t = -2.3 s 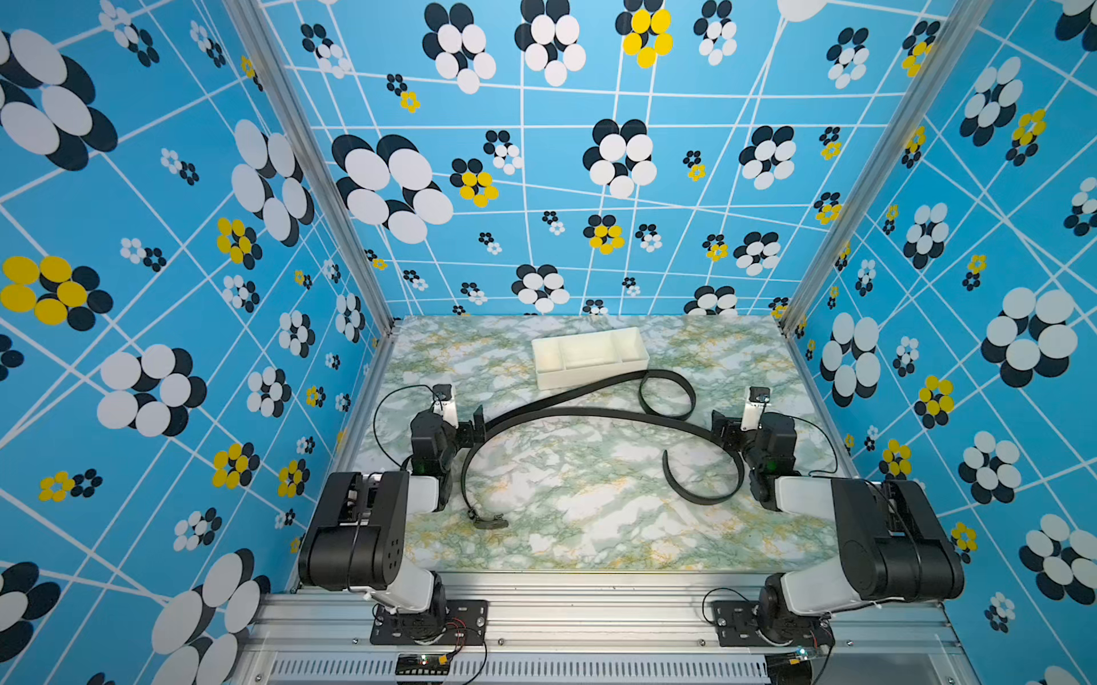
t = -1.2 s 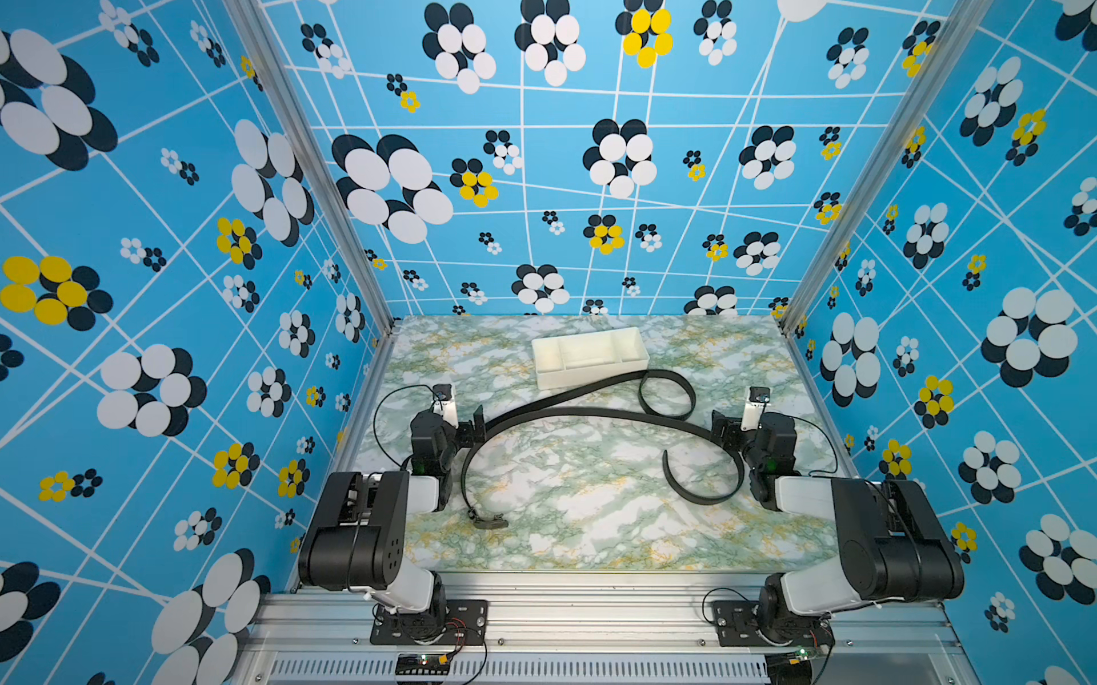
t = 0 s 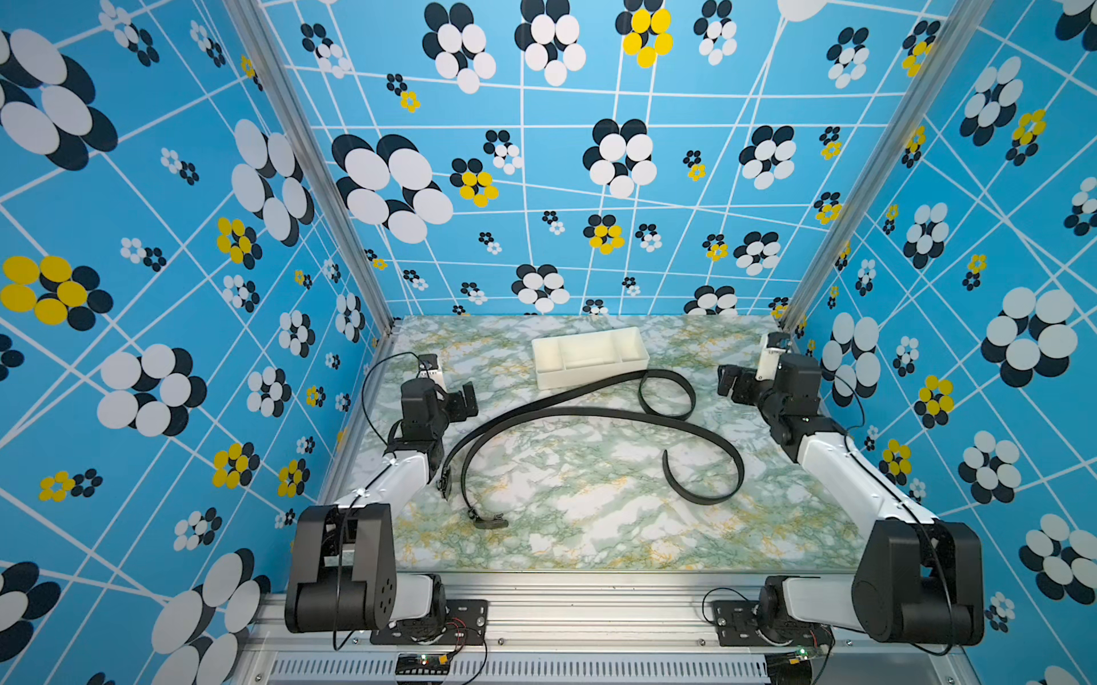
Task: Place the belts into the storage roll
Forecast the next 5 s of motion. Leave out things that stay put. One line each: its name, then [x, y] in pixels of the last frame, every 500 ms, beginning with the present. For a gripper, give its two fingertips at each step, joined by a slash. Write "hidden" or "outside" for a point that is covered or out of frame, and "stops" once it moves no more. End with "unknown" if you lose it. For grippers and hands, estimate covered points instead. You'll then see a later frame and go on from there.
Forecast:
black belt with buckle: [609, 452] [609, 452] [609, 452] [609, 457] [612, 460] [617, 458] [623, 461] [629, 469] stops
robot's left gripper: [429, 389]/[471, 385] [465, 432]/[506, 426] [459, 462]/[498, 458] [469, 465]/[492, 464] [490, 469]/[493, 468] [517, 477]/[519, 476] [588, 492]/[590, 491] [574, 488]/[602, 482] [586, 471]/[596, 470] stops
robot's right gripper: [720, 369]/[760, 376] [662, 434]/[698, 431] [665, 484]/[689, 481] [680, 482]/[681, 482] [664, 465]/[664, 465] [643, 457]/[643, 457] [612, 432]/[613, 433] [602, 431]/[602, 432] [601, 431]/[601, 431] [635, 431]/[668, 456] [635, 524]/[672, 538]

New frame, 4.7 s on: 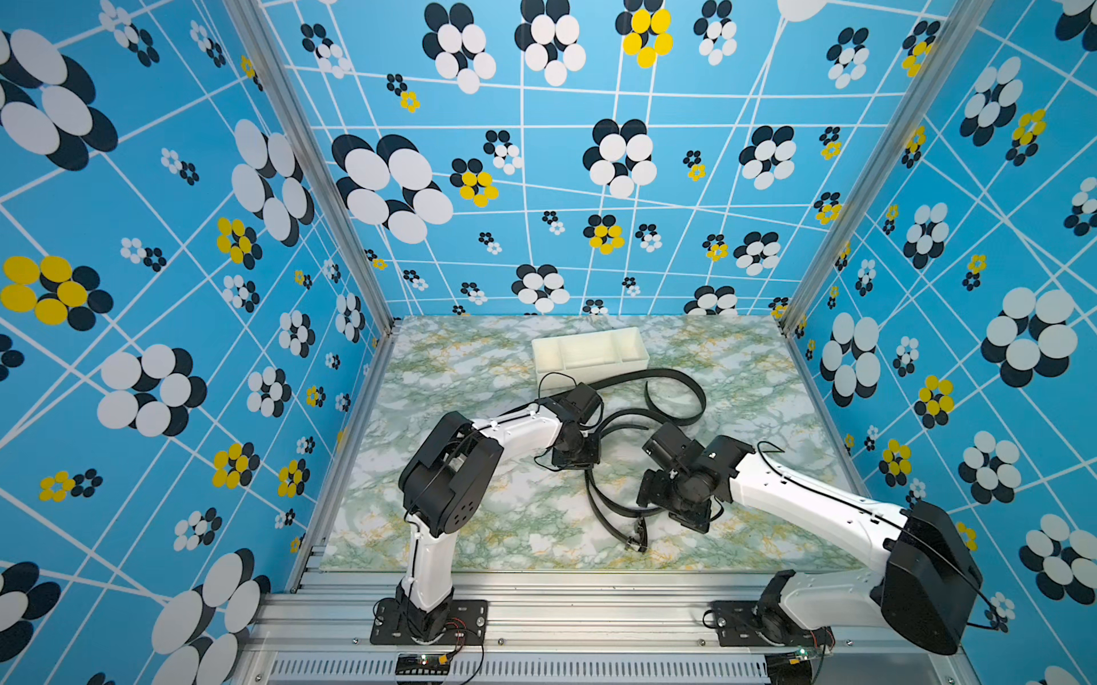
black belt with buckle: [633, 474] [632, 476] [624, 472] [605, 463] [607, 471] [608, 479] [609, 481] [609, 472] [604, 477] [593, 496] [580, 488]
robot's left gripper: [587, 466]/[592, 465] [587, 466]/[592, 466] [568, 449]/[576, 449] [550, 447]/[554, 448] [560, 470]/[563, 473] [560, 469]/[564, 473] [559, 470]/[564, 474] [541, 461]/[549, 465] [523, 458]/[526, 460] [544, 470]/[546, 473] [546, 471]/[548, 475]
robot's right gripper: [642, 503]/[681, 521] [638, 529]/[661, 537] [677, 540]/[685, 543] [710, 505]/[717, 508] [646, 436]/[663, 439] [656, 458]/[680, 468] [653, 485]/[665, 491] [714, 492]/[715, 492] [751, 502]/[751, 502] [686, 481]/[687, 481] [600, 420]/[613, 427]

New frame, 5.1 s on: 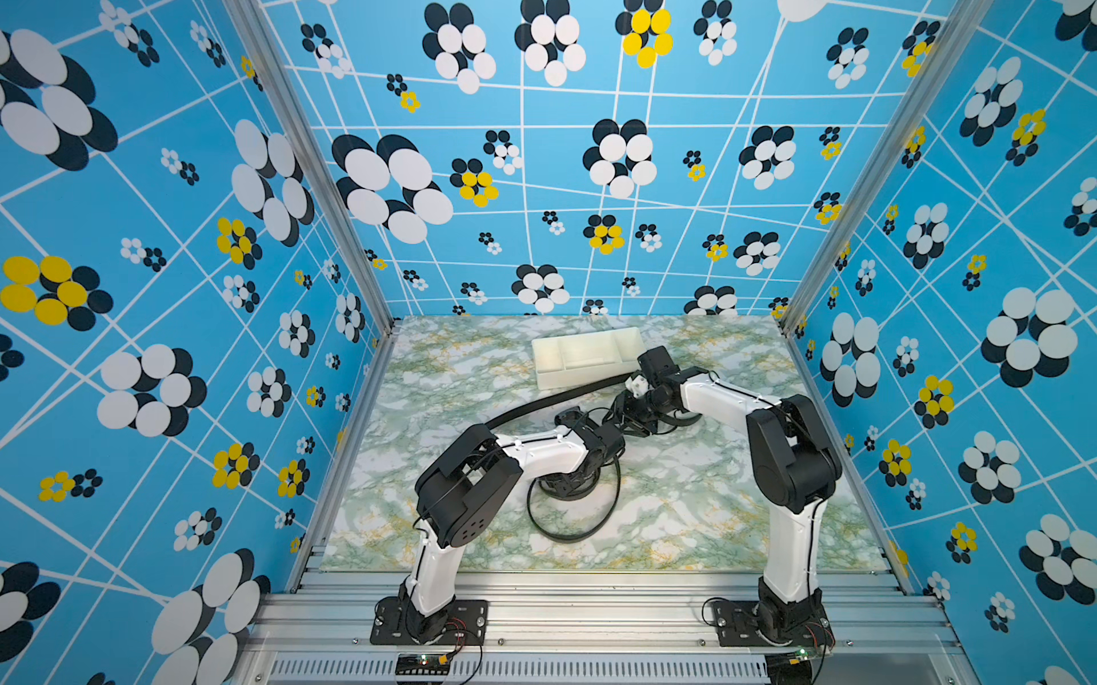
black belt with buckle: [578, 486] [576, 486] [591, 483] [601, 483] [598, 483] [598, 483] [600, 483] [603, 483] [610, 481] stops
robot's left gripper: [546, 471]/[548, 475] [547, 471]/[549, 475] [556, 480]/[558, 483] [579, 494]/[581, 497] [579, 493]/[582, 496] [580, 493]/[583, 496] [581, 493]/[583, 497] [589, 495]/[592, 498] [562, 455]/[590, 472] [531, 432]/[560, 445] [545, 415]/[568, 427]
robot's right gripper: [603, 422]/[618, 430] [613, 493]/[631, 500] [646, 487]/[646, 487] [621, 455]/[628, 458] [631, 430]/[648, 445] [642, 501]/[661, 516] [620, 495]/[637, 507] [630, 499]/[634, 500] [644, 502]/[648, 503] stops

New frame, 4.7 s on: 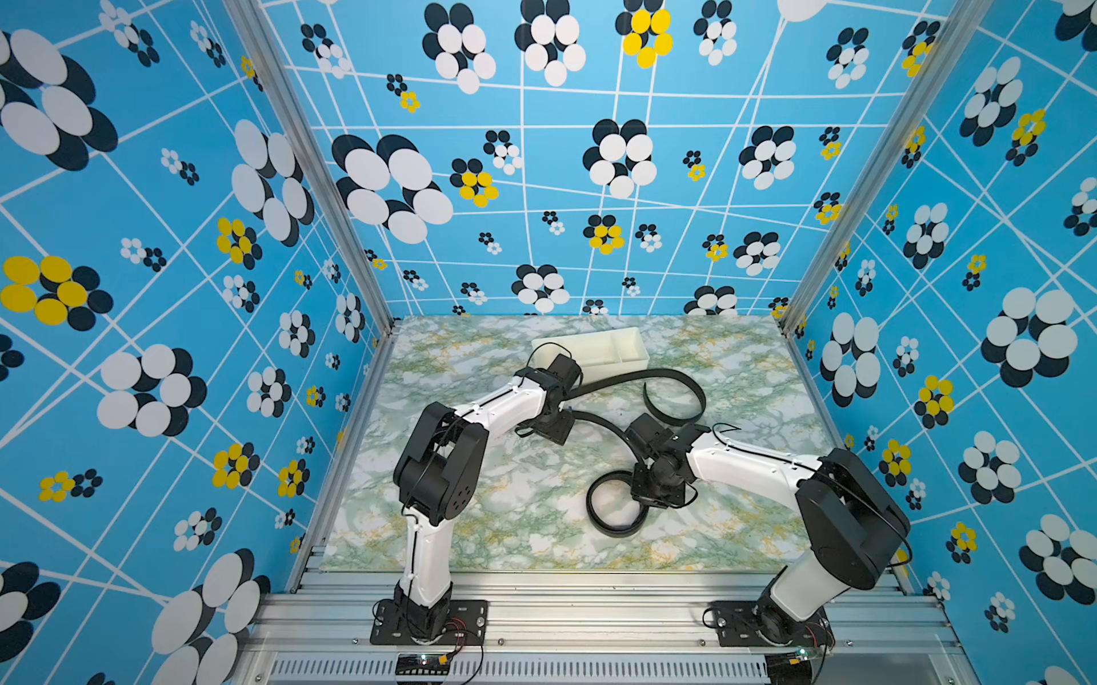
black belt with buckle: [614, 481] [612, 480] [616, 474] [623, 471] [620, 466] [616, 459] [611, 455] [605, 453] [600, 453] [602, 457] [605, 463]
robot's left gripper: [531, 423]/[559, 436] [558, 413]/[563, 415] [531, 436]/[537, 438] [526, 455]/[532, 457] [509, 451]/[515, 452] [515, 471]/[521, 472] [555, 501]/[562, 504] [600, 509]/[607, 513] [554, 501]/[562, 502] [590, 514]/[597, 516] [608, 524]/[646, 535]
robot's right gripper: [644, 502]/[648, 503] [645, 501]/[649, 502] [655, 491]/[659, 492] [662, 482]/[670, 485] [669, 477]/[680, 482] [670, 476]/[673, 478] [635, 466]/[638, 468] [627, 464]/[630, 466] stops

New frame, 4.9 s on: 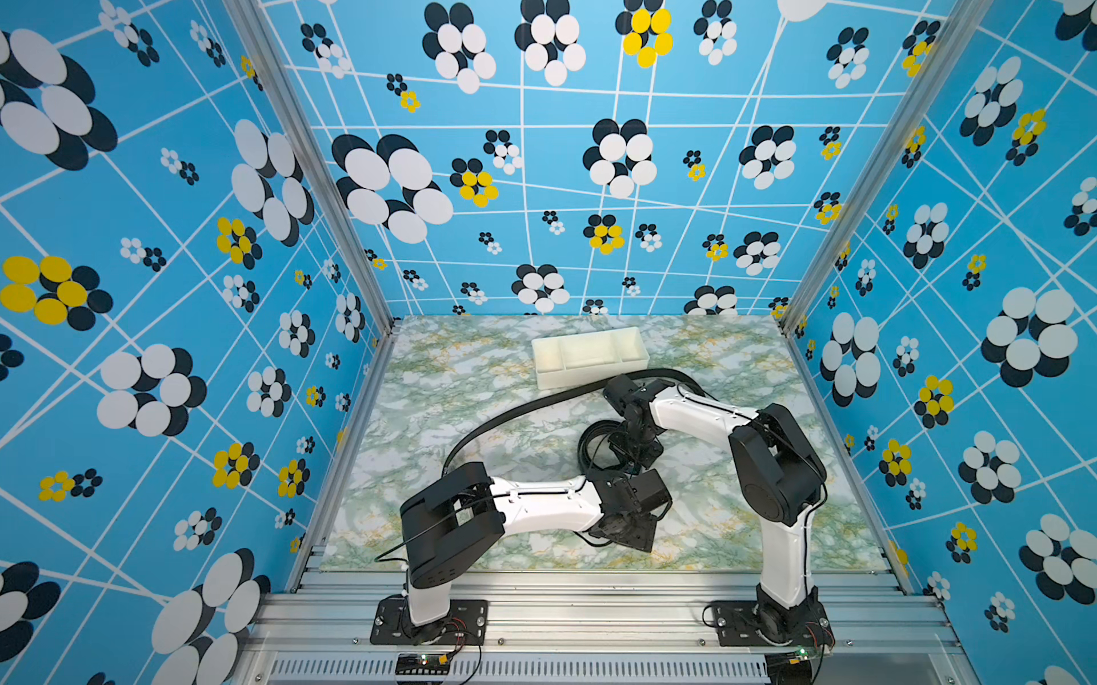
black belt with buckle: [605, 462] [605, 465] [605, 468] [604, 468] [603, 468] [590, 469] [582, 471] [578, 473] stops
robot's left gripper: [612, 528]/[647, 538] [537, 453]/[574, 451] [560, 424]/[592, 433] [575, 426]/[597, 435] [569, 436]/[594, 447] [570, 447]/[575, 450] [558, 449]/[563, 452] [553, 450]/[558, 454] stops
robot's right gripper: [624, 465]/[627, 468] [622, 471]/[626, 473] [622, 470]/[626, 473] [621, 470]/[624, 473] [619, 470]/[622, 473] [609, 470]/[613, 472] [591, 462]/[613, 473] [584, 470]/[603, 454] [597, 483]/[611, 462] [582, 494]/[586, 467] [575, 509]/[577, 482]

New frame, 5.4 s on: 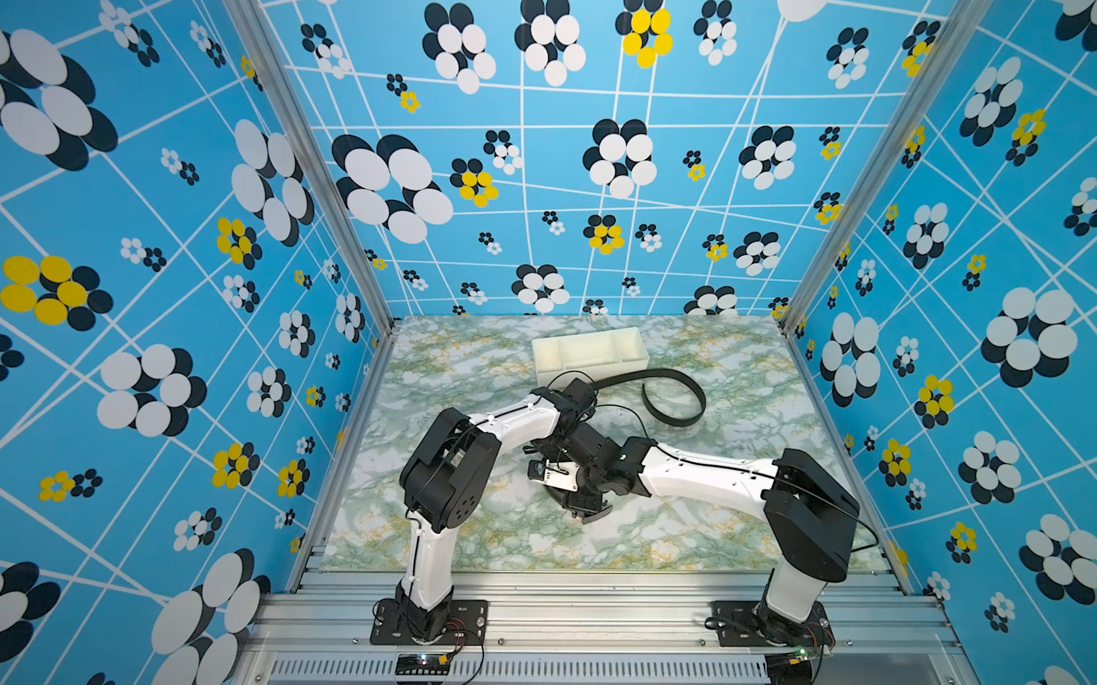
robot's right gripper: [564, 503]/[567, 476] [574, 513]/[577, 486] [574, 506]/[577, 487] [576, 498]/[577, 491] [575, 502]/[575, 494] [576, 502]/[576, 495] [576, 503]/[576, 495] [577, 505]/[577, 497] [578, 504]/[579, 482] stops

